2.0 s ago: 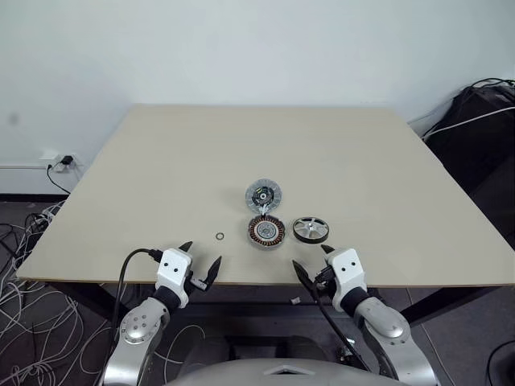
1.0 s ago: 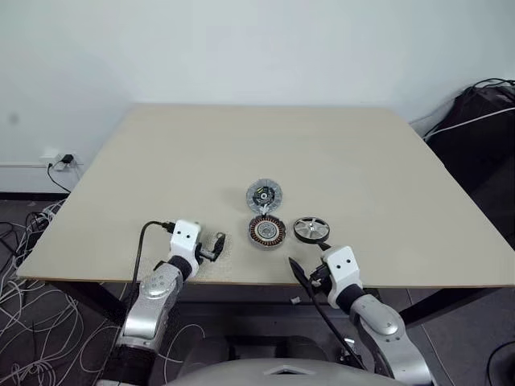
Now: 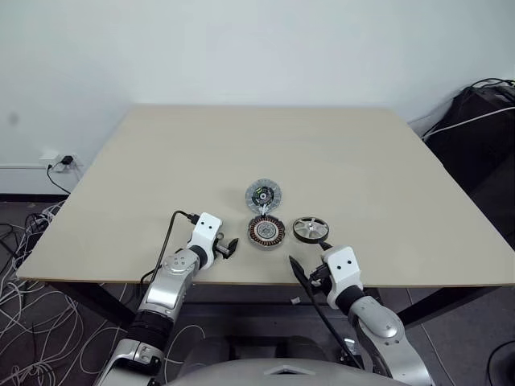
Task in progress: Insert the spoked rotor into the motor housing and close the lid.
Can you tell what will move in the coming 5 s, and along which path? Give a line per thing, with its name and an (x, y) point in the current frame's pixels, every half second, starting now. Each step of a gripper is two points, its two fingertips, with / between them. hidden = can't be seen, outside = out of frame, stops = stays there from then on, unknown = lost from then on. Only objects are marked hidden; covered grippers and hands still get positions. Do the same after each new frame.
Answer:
small metal ring: (220, 236) hidden hidden hidden hidden hidden (267, 230) (268, 230) hidden hidden hidden
left gripper: (211, 230)/(238, 238) (223, 232)/(229, 234) (249, 212)/(254, 215) (270, 226)/(276, 229) (272, 227)/(278, 230) (268, 222)/(274, 225) (258, 211)/(264, 216) (222, 243)/(226, 244) (230, 256)/(233, 258) (230, 262)/(233, 264) (231, 262)/(233, 263)
right gripper: (289, 255)/(319, 241) (290, 255)/(319, 240) (288, 253)/(319, 240) (290, 252)/(320, 239) (290, 251)/(321, 239) (290, 250)/(322, 238) (285, 247)/(315, 235) (268, 234)/(287, 227) (256, 228)/(266, 224) stops

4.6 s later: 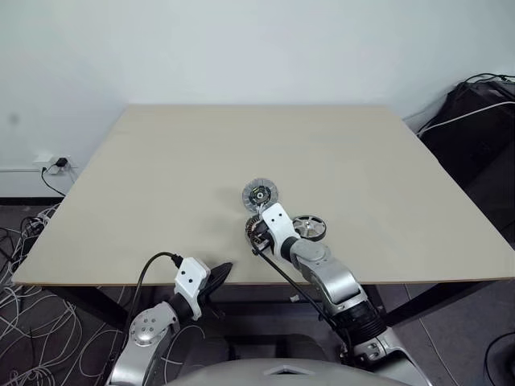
right gripper: (254, 227)/(263, 223) (257, 227)/(265, 222) (259, 226)/(266, 220) (262, 226)/(269, 221) (264, 227)/(270, 222) (262, 232)/(269, 227) (299, 220)/(307, 209) (339, 229)/(344, 222) (327, 228)/(329, 221) (315, 224)/(314, 218) (317, 225)/(314, 218)

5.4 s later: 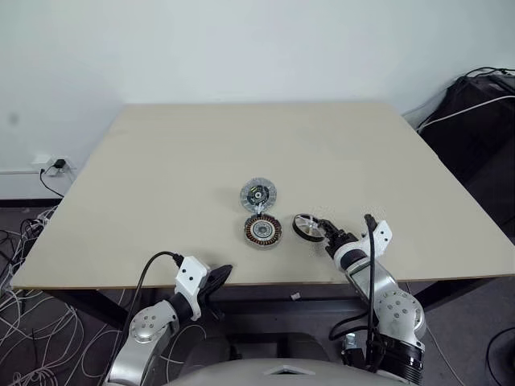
spoked rotor: (310, 228) (307, 227) (307, 227) (307, 227) (291, 216) (263, 226) (262, 224) (262, 227) stops
right gripper: (318, 226)/(315, 219) (319, 231)/(320, 225) (317, 234)/(317, 228) (321, 235)/(323, 228) (307, 225)/(307, 217) (278, 230)/(273, 221) (277, 228)/(270, 219) (279, 218)/(276, 210) (281, 211)/(281, 205) (264, 229)/(269, 223) (254, 227)/(260, 220)

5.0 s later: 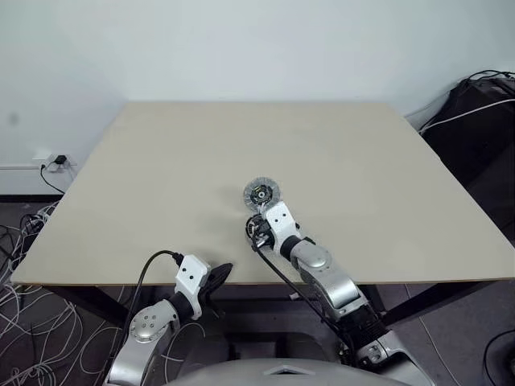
spoked rotor: (262, 229) (262, 229) (265, 229) (266, 229) (265, 228) (262, 226) (285, 216) (274, 222) stops
motor housing with copper coils: (262, 231) (262, 231) (265, 231) (266, 231) (265, 231) (262, 228) (282, 220) (274, 225) stops
round grey motor lid: (262, 194) (262, 194) (263, 195) (265, 195) (263, 195) (274, 194) (315, 204) (315, 220) (305, 220) stops
right gripper: (254, 227)/(260, 220) (253, 220)/(262, 214) (262, 249)/(269, 216) (277, 256)/(282, 224) (277, 253)/(282, 222) (267, 245)/(274, 216) (278, 233)/(292, 208) (278, 239)/(293, 216) (251, 239)/(280, 214) (290, 233)/(314, 216) (314, 236)/(333, 223)

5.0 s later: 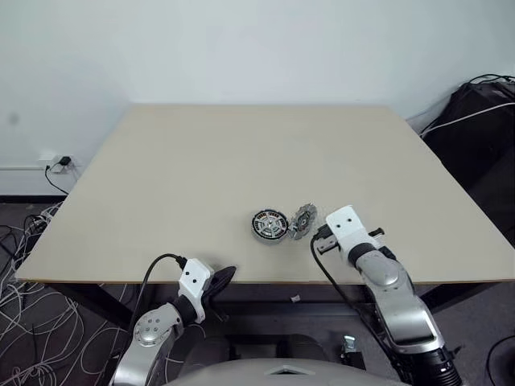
round grey motor lid: (303, 221) (291, 221) (278, 222) (268, 224) stops
right gripper: (314, 236)/(333, 223) (296, 234)/(312, 222) (278, 231)/(290, 222) (266, 229)/(275, 220) (254, 228)/(271, 213) (247, 227)/(271, 209) (253, 225)/(278, 212) (254, 228)/(278, 214) (256, 225)/(277, 212) (256, 225)/(276, 211) (257, 223)/(275, 207)

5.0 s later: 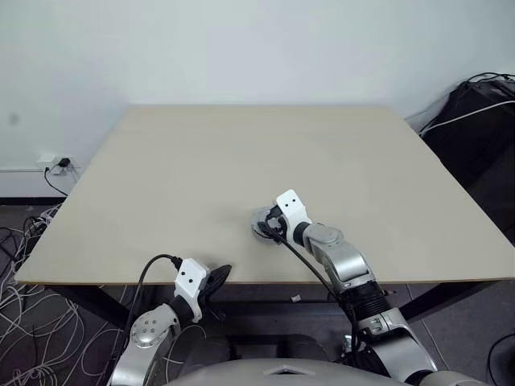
left gripper: (229, 264)/(232, 265) (229, 263)/(232, 265) (229, 262)/(232, 264) (229, 264)/(232, 265) (230, 265)/(233, 267) (224, 251)/(227, 253) (233, 226)/(235, 228) (251, 208)/(251, 211) (256, 214)/(256, 217) (260, 217)/(260, 221) (263, 220)/(263, 224)

